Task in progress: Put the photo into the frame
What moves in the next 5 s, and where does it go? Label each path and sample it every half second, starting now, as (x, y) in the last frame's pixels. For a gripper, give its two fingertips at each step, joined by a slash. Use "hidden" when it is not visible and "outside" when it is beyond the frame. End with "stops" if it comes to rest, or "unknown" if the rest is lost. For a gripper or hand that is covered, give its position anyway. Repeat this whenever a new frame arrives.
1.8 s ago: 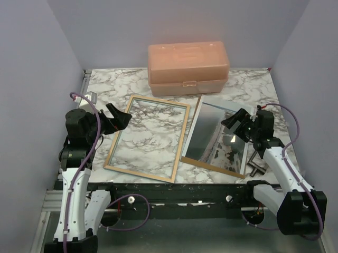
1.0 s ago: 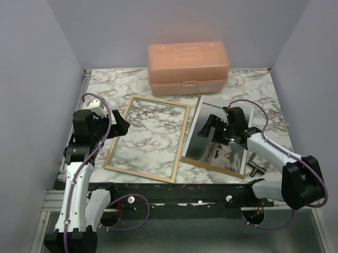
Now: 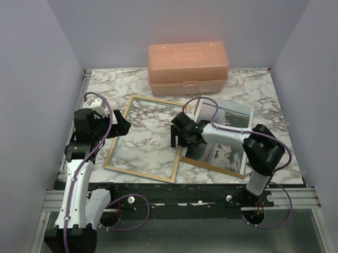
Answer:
wooden picture frame: (149, 137) (147, 139) (145, 142) (144, 141) (145, 138) stops
robot's left gripper: (112, 125)/(130, 123) (113, 126)/(131, 124) (113, 126)/(131, 124) (114, 126)/(131, 124) (114, 126)/(131, 124) (114, 126)/(131, 124) (114, 126)/(131, 124) (114, 126)/(131, 124) (124, 128)/(139, 127) (158, 141)/(172, 141) (180, 126)/(195, 123)
robot's right gripper: (173, 145)/(188, 145) (175, 146)/(182, 145) (175, 146)/(179, 145) (174, 142)/(178, 141) (178, 138)/(181, 137) (178, 138)/(181, 138) (176, 141)/(183, 141) (176, 146)/(182, 145) (177, 144)/(186, 145) (191, 139)/(205, 143) (214, 132)/(228, 142)

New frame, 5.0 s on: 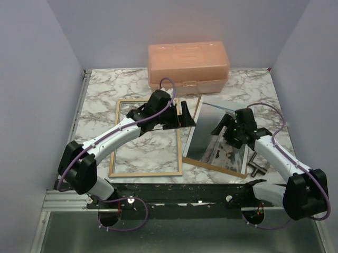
robot's left gripper: (179, 126)/(195, 124) (184, 131)/(200, 128) (184, 137)/(201, 135) (184, 140)/(200, 138) (187, 141)/(203, 140) (188, 139)/(204, 138) (188, 137)/(204, 137) (188, 137)/(204, 138) (186, 133)/(201, 133) (180, 130)/(194, 128) (155, 133)/(172, 132)
robot's right gripper: (214, 132)/(227, 142) (224, 138)/(238, 149) (234, 140)/(247, 154) (240, 142)/(252, 156) (238, 144)/(250, 158) (237, 143)/(249, 156) (236, 142)/(248, 155) (236, 141)/(248, 154) (233, 139)/(245, 151) (226, 140)/(237, 153) (225, 140)/(236, 152)

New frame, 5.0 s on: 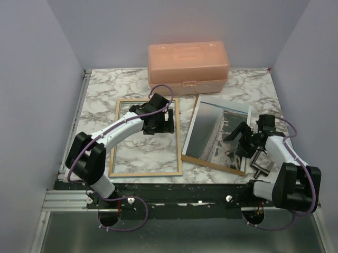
robot's left gripper: (155, 133)/(172, 132) (158, 137)/(174, 135) (171, 140)/(182, 137) (175, 140)/(177, 139) (173, 143)/(173, 143) (159, 152)/(159, 152) (144, 160)/(145, 160) (131, 161)/(147, 155) (136, 158)/(151, 153) (137, 159)/(152, 154) (138, 161)/(152, 156)
robot's right gripper: (225, 140)/(236, 152) (227, 137)/(238, 150) (225, 139)/(235, 151) (225, 138)/(236, 151) (225, 138)/(235, 150) (222, 138)/(232, 150) (212, 140)/(220, 150) (207, 140)/(216, 150) (203, 140)/(211, 149) (192, 142)/(200, 151) (187, 141)/(196, 150)

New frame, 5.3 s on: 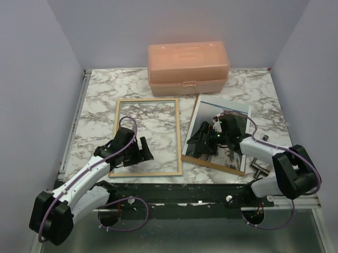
landscape photo on backing board: (218, 134) (218, 134) (218, 134) (220, 132) (223, 131) stops
clear plastic sheet: (218, 133) (218, 133) (218, 133) (221, 131) (223, 130) (223, 130) (223, 130) (223, 130) (223, 130) (218, 123) (213, 117)
robot's left gripper: (138, 162)/(152, 157) (138, 162)/(153, 158) (139, 162)/(153, 158) (138, 163)/(153, 158) (138, 163)/(153, 158) (139, 162)/(153, 158) (140, 164)/(153, 159) (141, 163)/(154, 159) (141, 162)/(154, 158) (142, 158)/(154, 155) (144, 157)/(157, 153)
robot's right gripper: (188, 142)/(198, 150) (190, 160)/(201, 167) (192, 159)/(204, 169) (206, 146)/(219, 157) (193, 143)/(203, 152) (188, 143)/(195, 151) (184, 141)/(188, 146) (184, 142)/(186, 147) (184, 145)/(184, 145) (186, 135)/(186, 135) (204, 117)/(204, 117)

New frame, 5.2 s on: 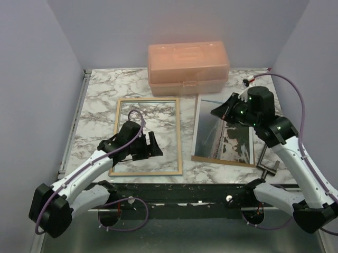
wooden picture frame: (147, 137) (147, 137) (149, 137) (154, 135) (165, 135) (173, 137) (174, 139) (175, 139) (175, 139) (175, 139) (179, 142)
clear plastic sheet: (211, 114) (231, 109) (241, 109) (245, 109) (244, 110) (243, 111) (240, 112) (233, 114) (227, 116) (223, 116) (220, 117)
robot's left gripper: (149, 157)/(162, 153) (168, 151)/(181, 150) (179, 149)/(186, 149) (182, 150)/(184, 150) (193, 150)/(194, 150) (202, 155)/(212, 155) (194, 151)/(207, 150) (156, 140)/(168, 137) (129, 145)/(143, 143) (134, 152)/(143, 151) (142, 157)/(144, 157)
robot's right gripper: (214, 111)/(214, 111) (241, 100)/(242, 101) (249, 105)/(250, 105) (251, 106)/(251, 106) (250, 106)/(251, 106) (250, 106)/(250, 107) (248, 109)/(248, 109) (239, 112)/(239, 112) (231, 114)/(231, 114) (228, 114)/(229, 114) (225, 115)/(225, 115)

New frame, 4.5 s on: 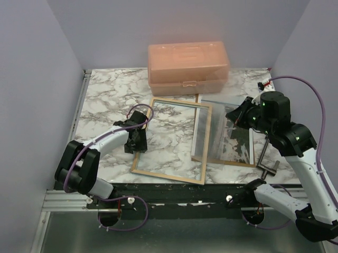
wooden picture frame: (175, 139) (179, 142) (182, 144) (185, 146) (188, 148) (190, 149) stops
clear plastic sheet: (223, 116) (220, 117) (216, 118) (215, 118) (213, 119) (212, 119) (209, 119) (206, 121) (203, 125) (199, 130) (198, 133)
robot's left gripper: (134, 152)/(143, 151) (142, 157)/(144, 157) (148, 164)/(151, 164) (151, 166)/(153, 165) (152, 165)/(155, 165) (152, 163)/(163, 164) (154, 156)/(165, 156) (147, 156)/(156, 155) (147, 158)/(154, 158) stops
robot's right gripper: (228, 114)/(229, 114) (225, 115)/(225, 115) (222, 116)/(222, 116) (220, 117)/(220, 117) (219, 118)/(219, 118) (218, 118)/(218, 118) (215, 119)/(216, 119) (209, 120)/(209, 120) (204, 126)/(204, 126) (203, 130)/(203, 130) (203, 132)/(203, 132)

